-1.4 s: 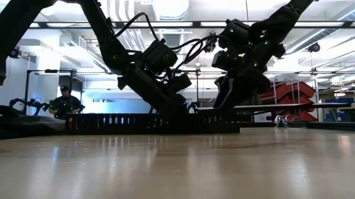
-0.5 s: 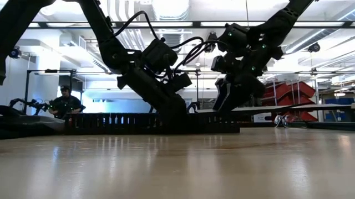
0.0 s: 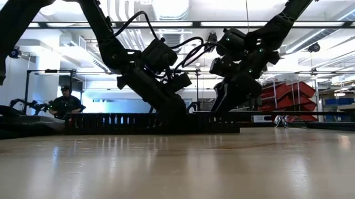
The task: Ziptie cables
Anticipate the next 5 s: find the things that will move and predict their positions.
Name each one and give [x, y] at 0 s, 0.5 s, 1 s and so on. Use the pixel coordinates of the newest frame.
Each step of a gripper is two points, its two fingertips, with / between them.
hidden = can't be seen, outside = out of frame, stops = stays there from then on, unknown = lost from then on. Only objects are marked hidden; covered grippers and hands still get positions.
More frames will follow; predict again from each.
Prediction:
black slotted cable duct: [153, 124] [152, 124] [152, 124] [152, 124] [154, 123] [155, 123] [155, 123] [156, 123] [157, 123] [160, 123] [163, 123]
long black duct cover strip: [271, 113] [269, 113] [268, 113] [267, 113] [256, 111] [255, 113] [254, 113] [254, 113] [254, 113] [254, 113] [251, 113]
black cable bundle: [191, 121] [192, 121] [192, 121] [192, 121] [194, 119] [195, 120] [196, 121] [196, 121] [198, 121] [200, 121] [204, 121]
left gripper: [184, 131]/[187, 127] [184, 131]/[187, 127] [184, 131]/[187, 127] [184, 131]/[187, 127] [186, 130]/[190, 125] [165, 129]/[171, 124] [153, 129]/[159, 125] [155, 131]/[159, 127] [156, 131]/[160, 127] [158, 131]/[163, 127] [161, 131]/[166, 127]
right gripper: [214, 117]/[210, 113] [213, 118]/[209, 113] [212, 118]/[208, 113] [210, 118]/[207, 113] [197, 116]/[194, 112] [197, 117]/[194, 112] [196, 117]/[194, 113] [196, 117]/[194, 113] [197, 117]/[194, 113] [196, 117]/[193, 113] [193, 116]/[190, 112]

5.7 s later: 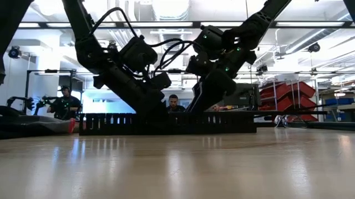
black slotted cable duct: [168, 123] [174, 123] [174, 123] [176, 123] [176, 123] [179, 123] [187, 121] [197, 121] [201, 122] [204, 123] [206, 123]
black cable bundle: [209, 121] [214, 121] [215, 121] [217, 121] [218, 120] [221, 120] [229, 118] [238, 119] [243, 120] [246, 120] [248, 120]
left gripper: [166, 131]/[170, 127] [171, 129]/[176, 124] [161, 125]/[168, 121] [144, 130]/[150, 126] [144, 130]/[150, 126] [147, 130]/[153, 126] [156, 129]/[162, 125] [166, 124]/[173, 120] [155, 127]/[163, 122] [144, 131]/[150, 127] [146, 131]/[153, 127]

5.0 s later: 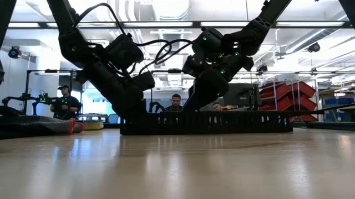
black slotted cable duct: [206, 123] [214, 122] [222, 122] stops
long black duct cover strip: [242, 113] [237, 112] [231, 112] [228, 112] [225, 112] [222, 112] stops
black cable bundle: [248, 120] [256, 120] [263, 120] stops
left gripper: [146, 131]/[153, 127] [146, 131]/[152, 127] [146, 131]/[151, 127] [145, 131]/[150, 127] [145, 132]/[149, 127] [144, 132]/[148, 128] [145, 132]/[148, 128] [145, 132]/[149, 128] [140, 123]/[144, 118] [135, 94]/[133, 88] [127, 13]/[105, 4]
right gripper: [183, 114]/[180, 111] [178, 114]/[176, 111] [173, 113]/[171, 111] [170, 114]/[168, 111] [167, 114]/[165, 111] [164, 114]/[163, 111] [163, 114]/[162, 111] [162, 114]/[161, 112] [172, 95]/[171, 92] [193, 61]/[193, 58] [241, 0]/[250, 0]

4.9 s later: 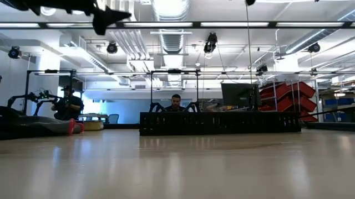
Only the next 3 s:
left gripper: [131, 16]/[108, 4] [113, 1]/[93, 0] [115, 48]/[108, 32] [106, 61]/[95, 45] [97, 59]/[83, 43] [98, 64]/[84, 48] [98, 72]/[85, 57]
right gripper: [236, 0]/[244, 0] [261, 0]/[272, 0] [272, 17]/[283, 6] [272, 35]/[287, 18] [271, 45]/[289, 32] [270, 47]/[289, 33] [278, 38]/[304, 20]

